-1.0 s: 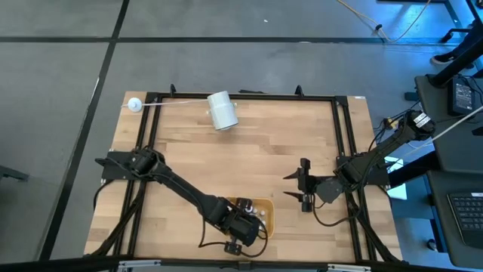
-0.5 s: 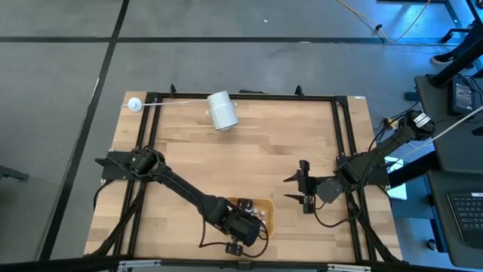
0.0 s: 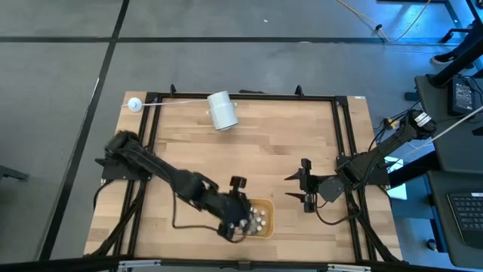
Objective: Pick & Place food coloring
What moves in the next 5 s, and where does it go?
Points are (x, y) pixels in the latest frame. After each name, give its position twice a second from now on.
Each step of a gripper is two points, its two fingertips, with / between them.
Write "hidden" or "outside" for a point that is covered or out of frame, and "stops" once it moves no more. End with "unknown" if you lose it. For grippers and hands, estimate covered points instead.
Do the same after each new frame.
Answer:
robot's left gripper: (251, 207)/(249, 213) (227, 177)/(225, 184) (204, 165)/(203, 170) (197, 162)/(196, 167) (192, 153)/(191, 158) (192, 146)/(192, 151) stops
robot's right gripper: (285, 194)/(284, 180) (291, 182)/(292, 169) (300, 176)/(300, 163) (302, 171)/(303, 159) (307, 165)/(308, 153) (310, 168)/(309, 155) (306, 170)/(304, 157) (304, 164)/(304, 151) stops

